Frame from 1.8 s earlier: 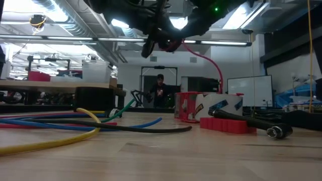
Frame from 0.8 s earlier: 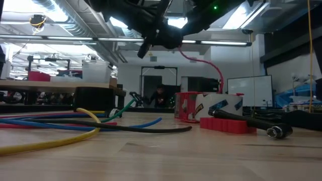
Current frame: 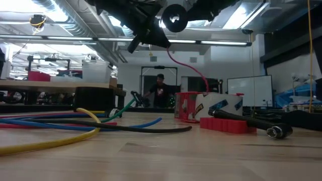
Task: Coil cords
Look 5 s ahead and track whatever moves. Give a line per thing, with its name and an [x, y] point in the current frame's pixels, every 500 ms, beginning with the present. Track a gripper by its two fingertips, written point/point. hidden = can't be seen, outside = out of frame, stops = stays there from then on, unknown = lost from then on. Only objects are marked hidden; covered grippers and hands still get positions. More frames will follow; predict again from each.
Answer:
red cord: [197, 73] [203, 70] [208, 68] [209, 67] [210, 66] [211, 65] [211, 65] [211, 65] [208, 63] [198, 63] [184, 66]
black spool: [175, 18] [173, 11] [176, 12] [177, 19] [173, 30] [170, 36] [169, 37] [169, 32] [168, 20] [170, 27] [169, 15]
robot's left gripper: [169, 47]/[169, 47] [173, 44]/[173, 44] [179, 36]/[179, 36] [183, 27]/[183, 27] [183, 27]/[183, 27] [181, 31]/[181, 31] [183, 27]/[183, 27] [180, 35]/[180, 35] [181, 36]/[181, 35] [163, 31]/[163, 31] [151, 41]/[151, 41]
robot's right gripper: [183, 20]/[183, 20] [179, 6]/[179, 6] [185, 12]/[185, 13] [185, 22]/[185, 22] [180, 33]/[180, 33] [178, 33]/[178, 33] [178, 36]/[178, 36] [178, 34]/[178, 34] [175, 21]/[175, 21] [178, 27]/[178, 27] [177, 13]/[177, 14]

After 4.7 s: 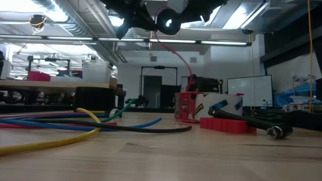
red cord: [185, 64] [183, 67] [190, 67] [203, 65] [206, 64] [208, 64] [210, 66] [197, 70] [168, 72] [172, 71] [184, 71]
black spool: [169, 22] [169, 11] [170, 7] [172, 14] [172, 23] [172, 31] [172, 30] [172, 23] [178, 21] [194, 22] [211, 23]
robot's left gripper: [158, 31]/[158, 31] [154, 43]/[154, 43] [175, 41]/[175, 41] [182, 32]/[182, 32] [184, 26]/[184, 26] [182, 27]/[182, 27] [177, 39]/[179, 33] [167, 54]/[173, 47] [156, 52]/[159, 50] [113, 36]/[114, 35] [96, 46]/[97, 44]
robot's right gripper: [176, 22]/[177, 22] [174, 3]/[174, 3] [180, 4]/[180, 4] [179, 13]/[179, 13] [177, 23]/[178, 23] [179, 30]/[179, 30] [178, 28]/[178, 28] [180, 19]/[180, 19] [183, 18]/[183, 18] [194, 3]/[194, 3] outside

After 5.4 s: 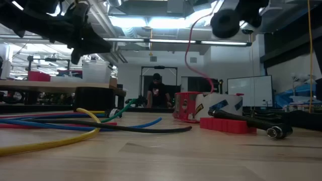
red cord: [194, 70] [192, 66] [190, 62] [188, 58] [192, 59] [200, 56] [188, 60] [187, 59] [188, 59] [189, 58] [201, 61]
black spool: [225, 24] [212, 16] [198, 9] [185, 2] [184, 3] [184, 3] [184, 4] [185, 3] [185, 3] [186, 5] [177, 11]
robot's left gripper: [111, 51]/[112, 48] [123, 44]/[124, 41] [134, 46]/[134, 42] [155, 32]/[155, 30] [165, 31]/[167, 29] [167, 41]/[170, 35] [166, 36]/[169, 32] [166, 33]/[169, 29] [166, 33]/[168, 31] [166, 34]/[166, 34] [174, 47]/[174, 47]
robot's right gripper: [229, 24]/[229, 24] [203, 24]/[203, 25] [190, 11]/[190, 11] outside outside outside [191, 2]/[191, 2] outside outside [193, 4]/[193, 4] [182, 10]/[182, 10]

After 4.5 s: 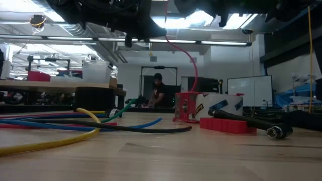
red cord: [189, 58] [201, 61] [208, 66] [208, 70] [202, 71] [193, 72] [185, 74] [189, 71] [199, 67] [201, 67] [202, 67]
black spool: [186, 5] [177, 11] [174, 24] [175, 38] [174, 42] [173, 39] [172, 37] [172, 28] [173, 18] [172, 26] [172, 35]
robot's left gripper: [166, 34]/[166, 34] [174, 47]/[174, 47] [189, 43]/[189, 43] [181, 52]/[181, 52] [182, 48]/[182, 48] [176, 56]/[176, 56] [162, 61]/[162, 61] [165, 59]/[165, 59] [181, 41]/[181, 41] [188, 25]/[188, 25] [187, 25]/[187, 25]
robot's right gripper: [193, 4]/[193, 4] [182, 10]/[182, 10] [181, 23]/[181, 23] [182, 38]/[182, 38] [179, 38]/[179, 38] [179, 35]/[179, 35] [179, 37]/[179, 37] [177, 22]/[177, 22] [181, 15]/[181, 15] [180, 25]/[180, 25] [179, 32]/[179, 32]

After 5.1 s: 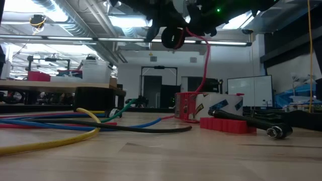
red cord: [202, 67] [192, 68] [167, 71] [120, 64] [163, 62] [191, 50] [193, 50] [175, 56] [164, 58] [160, 58] [155, 58]
black spool: [173, 38] [174, 44] [174, 45] [177, 29] [184, 11] [209, 4] [218, 7] [206, 10] [193, 8] [190, 6] [187, 5]
robot's left gripper: [186, 26]/[186, 26] [178, 27]/[178, 27] [163, 34]/[163, 34] [154, 42]/[154, 42] [146, 49]/[146, 49] [141, 52]/[142, 51] [97, 38]/[99, 36] [123, 41]/[125, 34] [146, 50]/[147, 46] [155, 46]/[157, 42] [155, 47]/[156, 44]
robot's right gripper: [180, 35]/[180, 35] [180, 40]/[180, 40] [181, 46]/[181, 46] [183, 25]/[183, 25] [187, 8]/[187, 9] outside [229, 7]/[229, 8] [213, 8]/[212, 8] [195, 4]/[195, 4] stops

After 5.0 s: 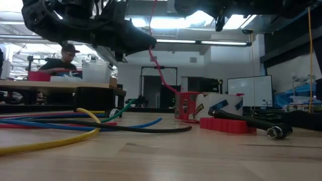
red cord: [155, 58] [149, 58] [158, 60] [164, 60] [170, 60] [176, 60] [173, 58] [181, 50] [190, 33] [186, 26] [178, 30]
black spool: [187, 5] [187, 5] [185, 3] [185, 15] [184, 27] [184, 40] [183, 25] [186, 25] [187, 34] [184, 39] [181, 37]
robot's left gripper: [155, 47]/[156, 44] [155, 46]/[155, 45] [162, 53]/[162, 53] [188, 59]/[188, 58] [198, 48]/[198, 48] [193, 47]/[193, 47] [187, 57]/[187, 57] [199, 39]/[199, 39] [205, 12]/[205, 12] [201, 5]/[201, 5] [193, 6]/[193, 6]
robot's right gripper: [193, 5]/[193, 5] [193, 5]/[193, 5] outside/[191, 0] [192, 14]/[192, 14] [193, 31]/[193, 31] [191, 39]/[191, 39] [188, 26]/[188, 26] [195, 22]/[195, 22] [196, 33]/[196, 34] [189, 37]/[189, 37] [188, 40]/[188, 40]

